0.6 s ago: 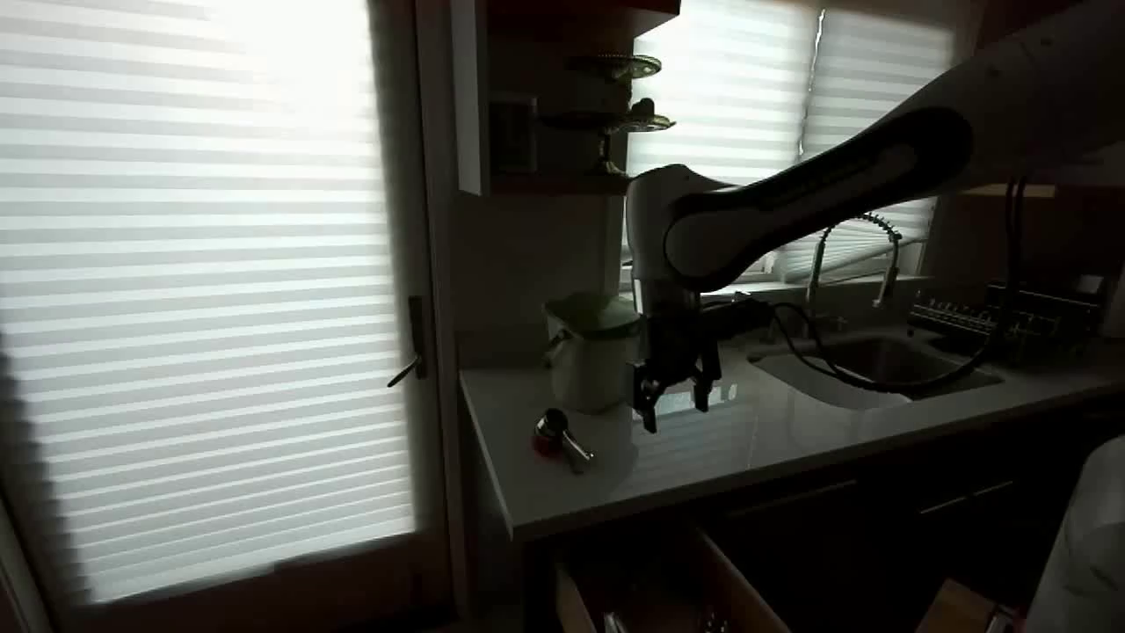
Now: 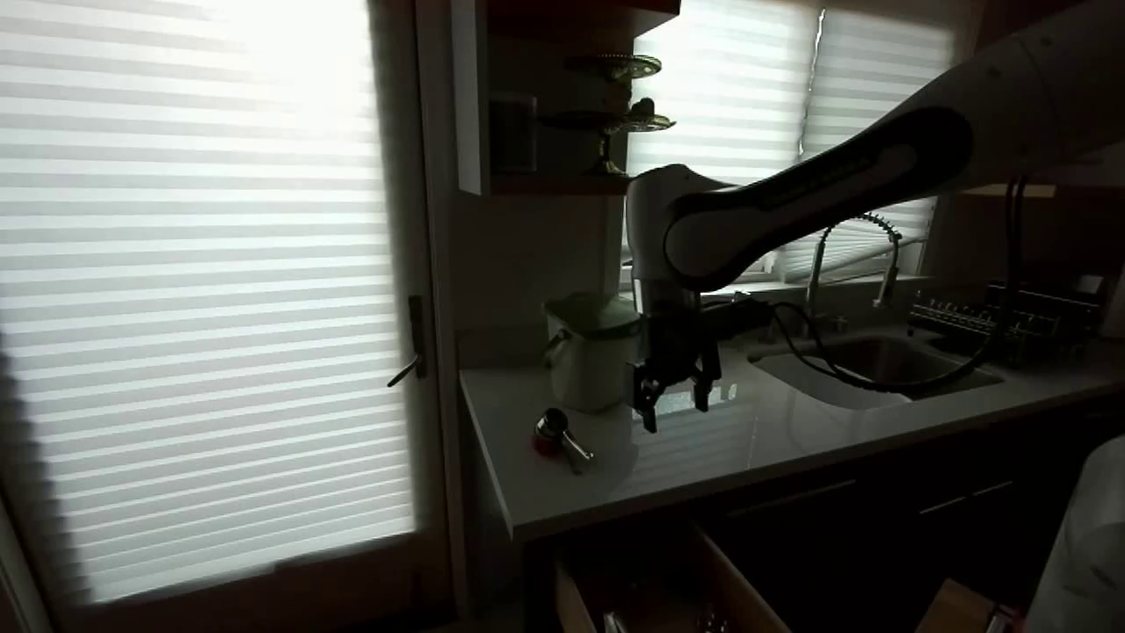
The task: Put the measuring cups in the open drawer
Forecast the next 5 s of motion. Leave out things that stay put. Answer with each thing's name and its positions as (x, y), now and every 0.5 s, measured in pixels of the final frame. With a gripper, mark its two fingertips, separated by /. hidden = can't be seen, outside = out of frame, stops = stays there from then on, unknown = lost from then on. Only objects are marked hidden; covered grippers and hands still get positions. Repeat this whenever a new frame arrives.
gripper: (700, 409)/(654, 429) (688, 409)/(643, 427) (642, 416)/(607, 434) (609, 421)/(581, 440) (589, 424)/(562, 442) (584, 430)/(557, 448) (583, 438)/(557, 457) (574, 445)/(560, 457) (569, 449)/(563, 454) (573, 448)/(568, 453) (590, 438)/(583, 443)

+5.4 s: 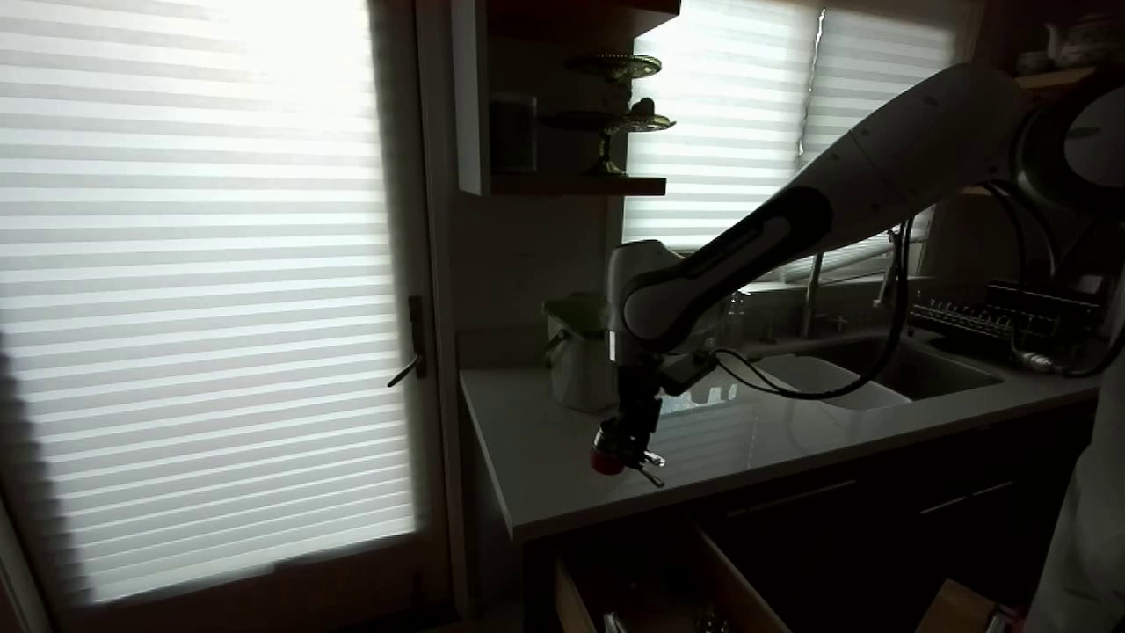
metal and red measuring cups: (622, 454) (673, 508) (682, 559) (662, 584) (625, 581) (608, 576) (606, 580) (604, 583) (608, 590) stops
gripper: (640, 460)/(634, 466) (700, 514)/(693, 520) (706, 574)/(697, 579) (680, 613)/(668, 616) (637, 609)/(625, 611) (618, 601)/(606, 602) (625, 608)/(612, 608) (629, 596)/(590, 596) (661, 550)/(610, 554) (675, 473)/(627, 479) (691, 419)/(647, 427)

